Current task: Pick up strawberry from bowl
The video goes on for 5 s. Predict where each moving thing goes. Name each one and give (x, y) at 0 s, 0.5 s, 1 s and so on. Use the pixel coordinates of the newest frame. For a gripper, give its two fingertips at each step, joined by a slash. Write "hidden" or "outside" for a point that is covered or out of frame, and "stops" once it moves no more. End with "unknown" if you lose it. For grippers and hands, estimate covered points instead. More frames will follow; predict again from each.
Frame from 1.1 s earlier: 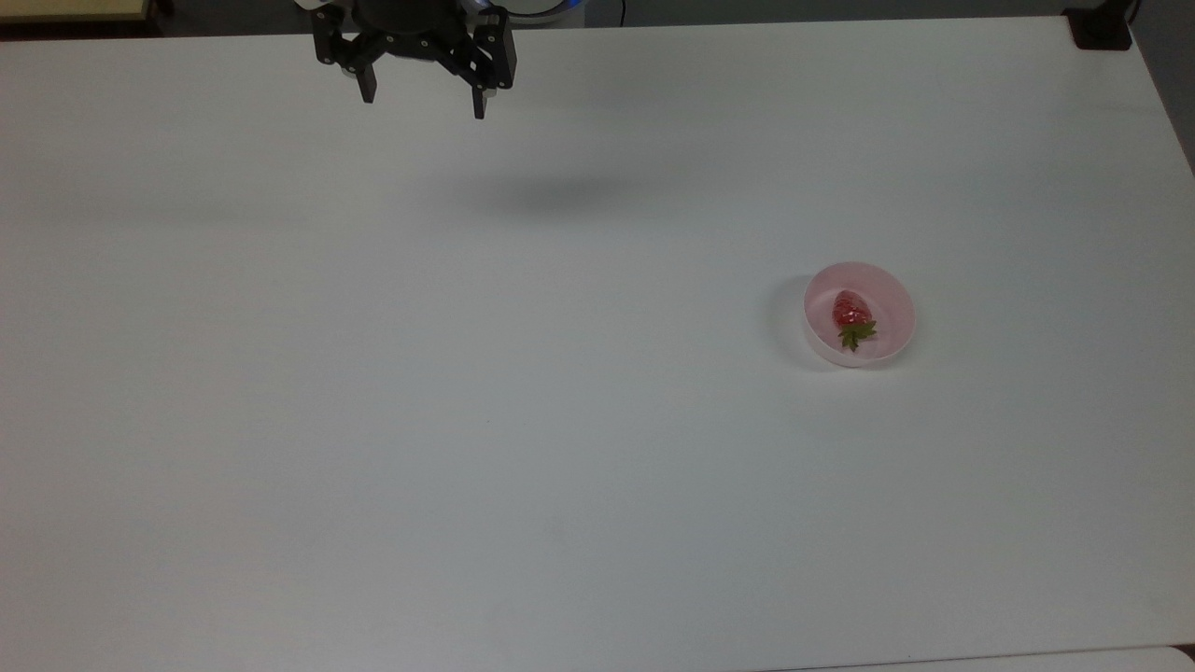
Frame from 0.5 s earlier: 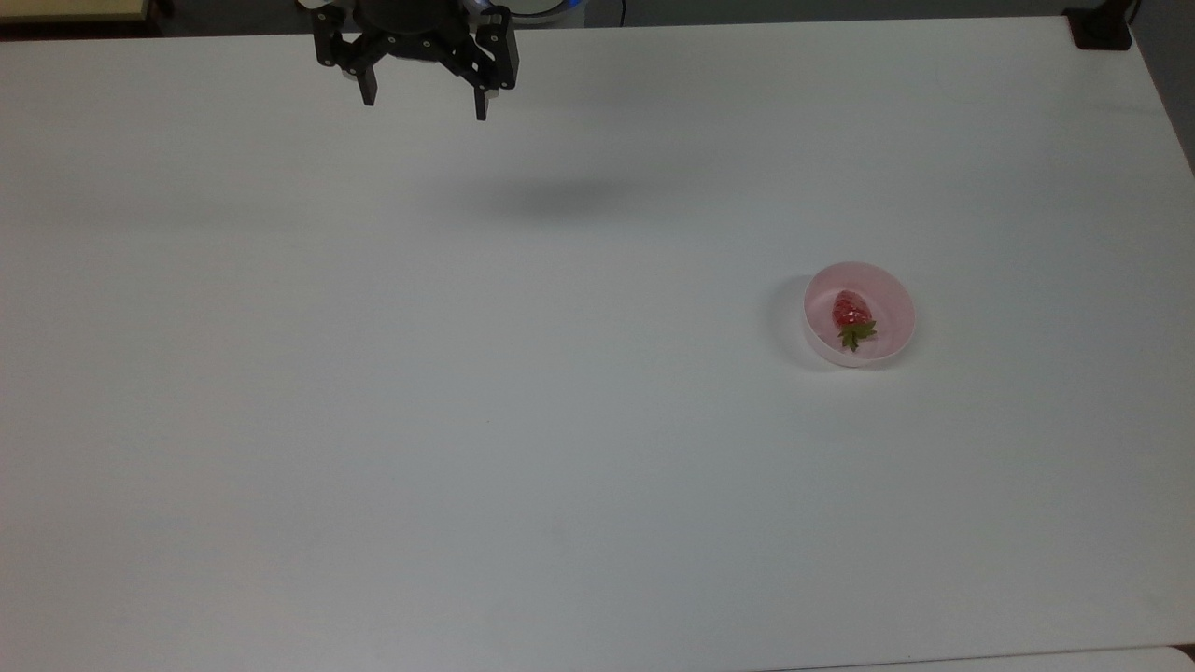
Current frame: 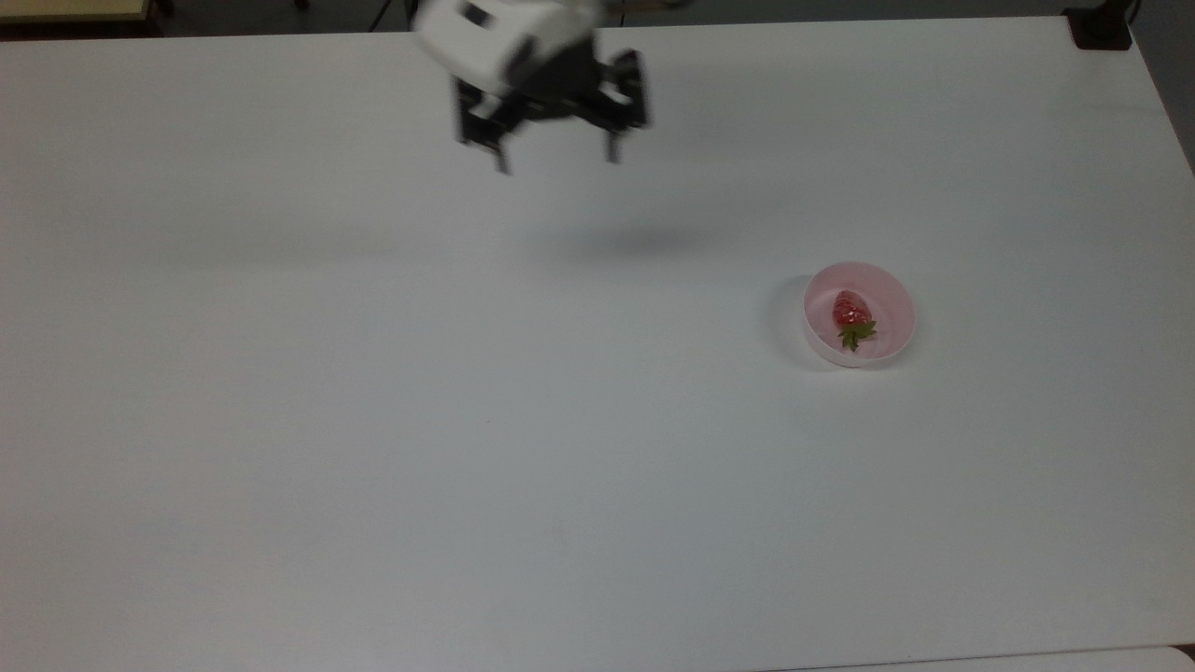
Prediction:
red strawberry with green leaves: (853, 319) (853, 319) (853, 319) (853, 319) (853, 323) (871, 325) (765, 305) (381, 294) (268, 322) (259, 336) (261, 330)
gripper: (514, 169)/(613, 159) (769, 260)/(848, 239) (820, 317)/(882, 299) (828, 329)/(884, 311) (828, 334)/(864, 322) (850, 332)/(880, 322) (755, 312)/(795, 304) (355, 304)/(398, 300) (222, 321)/(262, 319) (214, 335)/(282, 334) (175, 246)/(273, 261)

